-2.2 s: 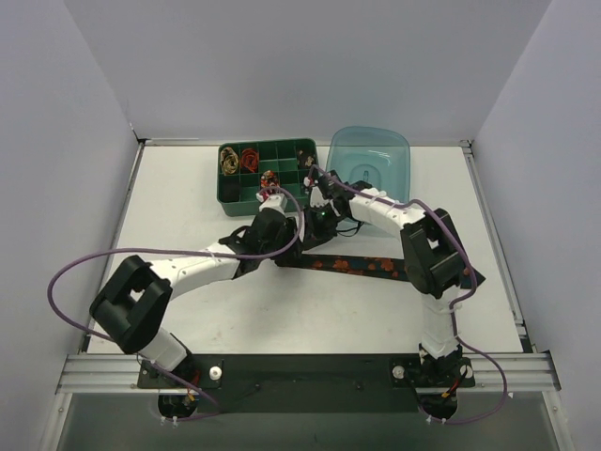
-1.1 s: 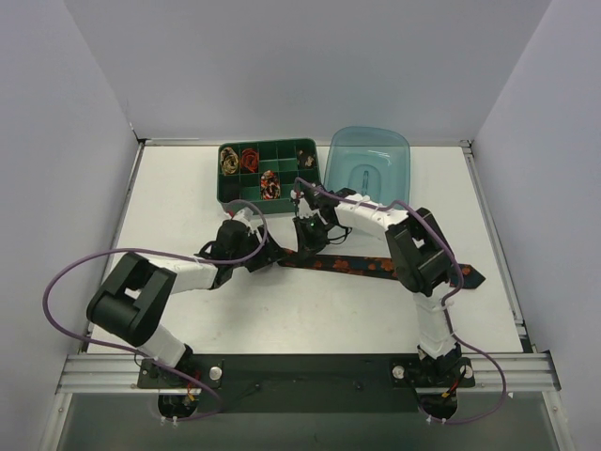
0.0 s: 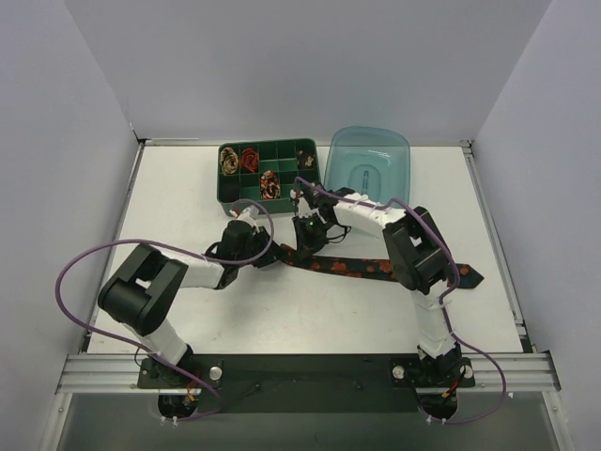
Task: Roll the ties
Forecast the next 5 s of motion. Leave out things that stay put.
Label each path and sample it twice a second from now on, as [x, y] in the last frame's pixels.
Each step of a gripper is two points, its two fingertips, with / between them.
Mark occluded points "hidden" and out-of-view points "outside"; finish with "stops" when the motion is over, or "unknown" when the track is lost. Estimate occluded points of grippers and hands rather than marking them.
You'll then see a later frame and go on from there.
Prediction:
dark tie with orange flowers: [383, 270] [382, 269] [379, 269] [378, 269] [372, 269] [366, 268] [368, 268] [371, 268] [373, 269] stops
left gripper: [285, 251]/[280, 258] [292, 252]/[287, 259] [293, 255]/[287, 261] [294, 256]/[288, 261] [282, 257]/[277, 262] [275, 257]/[269, 261] [282, 258]/[276, 263] [288, 260]/[282, 265] [291, 260]/[285, 266] [296, 258]/[286, 264] [298, 248]/[286, 254]
right gripper: [299, 259]/[303, 259] [296, 258]/[301, 258] [295, 258]/[300, 258] [295, 258]/[300, 258] [292, 251]/[297, 251] [308, 248]/[312, 248] [316, 247]/[320, 247] [323, 247]/[328, 247] [325, 248]/[330, 248] [321, 250]/[325, 250] [309, 254]/[313, 254]

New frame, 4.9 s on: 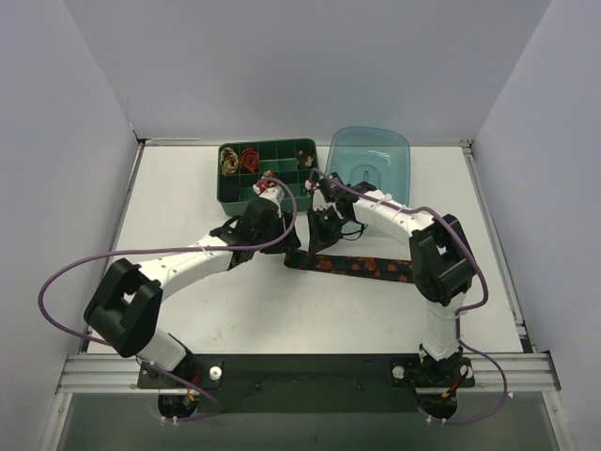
dark tie with orange flowers: [376, 269] [376, 269] [376, 268] [375, 267] [374, 266] [373, 265] [373, 265] [364, 263] stops
left gripper: [300, 247]/[286, 253] [288, 251]/[279, 260] [293, 252]/[283, 262] [292, 251]/[284, 261] [290, 246]/[286, 254] [300, 246]/[294, 253] [305, 250]/[299, 256] [291, 253]/[285, 260] [287, 254]/[281, 260] stops
right gripper: [309, 254]/[314, 254] [306, 260]/[311, 260] [308, 260]/[313, 260] [307, 260]/[312, 260] [306, 257]/[311, 257] [305, 257]/[310, 257] [304, 257]/[309, 257] [297, 258]/[302, 258] [294, 259]/[299, 259] [300, 255]/[305, 255] [319, 250]/[323, 250]

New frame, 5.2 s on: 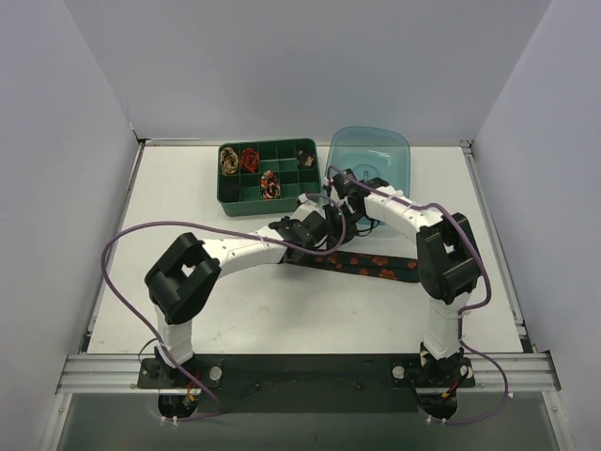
left gripper: [288, 257]/[283, 262] [299, 260]/[293, 265] [300, 258]/[290, 264] [303, 251]/[290, 257] [294, 248]/[281, 255] stops
right gripper: [328, 247]/[332, 247] [337, 246]/[341, 246] [335, 247]/[340, 247] [322, 253]/[327, 253] [311, 257]/[316, 257] [312, 259]/[317, 259] [313, 259]/[318, 259] [308, 248]/[313, 248] stops

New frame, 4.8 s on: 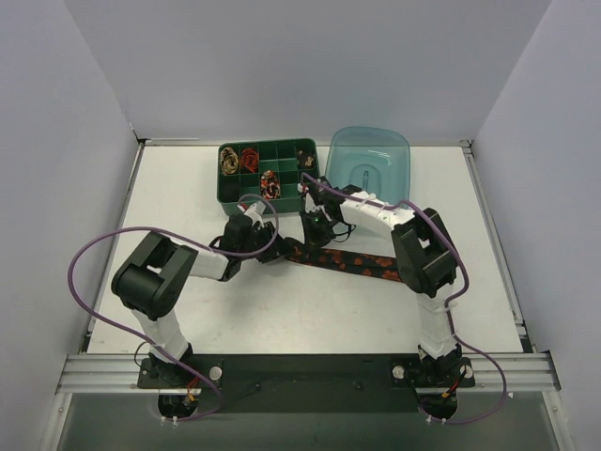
dark tie with orange flowers: [362, 263] [360, 262] [360, 263] [358, 265] [340, 265] [329, 265] [334, 266] [339, 266] [344, 265] stops
left gripper: [290, 248]/[285, 256] [295, 242]/[290, 249] [304, 246]/[298, 252] [300, 251]/[294, 257] [283, 256]/[277, 261] [273, 261]/[267, 265] [279, 263]/[274, 268] [289, 263]/[281, 269] [293, 258]/[280, 265] [286, 248]/[268, 255] [289, 250]/[274, 261]
right gripper: [307, 253]/[312, 253] [308, 253]/[313, 253] [308, 253]/[313, 253] [306, 256]/[311, 256] [318, 251]/[323, 251] [326, 250]/[330, 250] [331, 249]/[335, 249] [331, 249]/[335, 249] [324, 249]/[329, 249] [308, 251]/[312, 251] [306, 256]/[311, 256]

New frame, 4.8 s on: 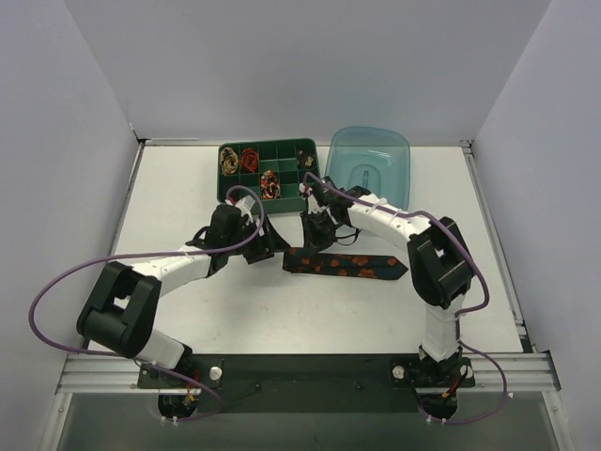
dark tie with orange flowers: [344, 265] [344, 265] [344, 265] [343, 266] [340, 267] [342, 269] [341, 270] [337, 269] [324, 263] stops
left gripper: [289, 247]/[272, 256] [287, 255]/[276, 269] [296, 256]/[283, 269] [295, 256]/[285, 267] [293, 248]/[287, 256] [303, 249]/[297, 256] [303, 254]/[296, 260] [297, 258]/[290, 263] [284, 254]/[278, 260] [293, 253]/[286, 259] [303, 255]/[295, 261]
right gripper: [305, 255]/[310, 255] [308, 257]/[313, 257] [310, 260]/[314, 260] [310, 259]/[315, 259] [311, 258]/[315, 258] [311, 259]/[316, 259] [310, 260]/[315, 260] [311, 259]/[316, 259] [322, 253]/[326, 253] [335, 249]/[340, 249] [342, 249]/[347, 249]

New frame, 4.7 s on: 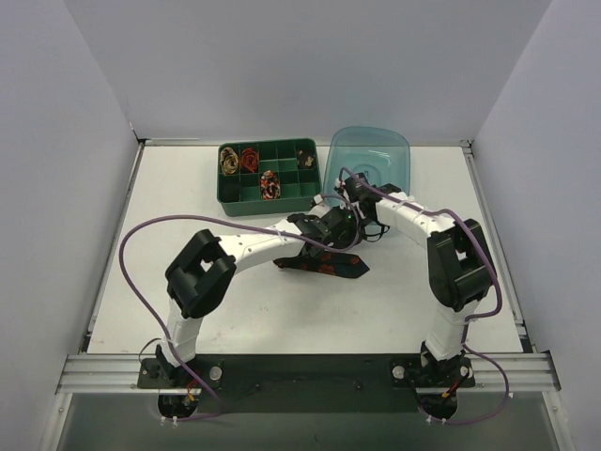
left gripper: [302, 254]/[296, 259] [304, 256]/[295, 262] [307, 255]/[294, 260] [305, 255]/[292, 266] [298, 264]/[293, 284] [307, 264]/[302, 283] [310, 263]/[305, 279] [309, 261]/[304, 278] [285, 250]/[290, 274] [287, 247]/[278, 261] [294, 251]/[278, 262]
right gripper: [342, 248]/[347, 248] [342, 250]/[347, 250] [335, 248]/[340, 248] [319, 242]/[323, 242] [307, 244]/[312, 244] [305, 248]/[310, 248] [305, 251]/[310, 251] [305, 250]/[310, 250] [307, 242]/[311, 242] [310, 250]/[314, 250] [309, 257]/[314, 256]

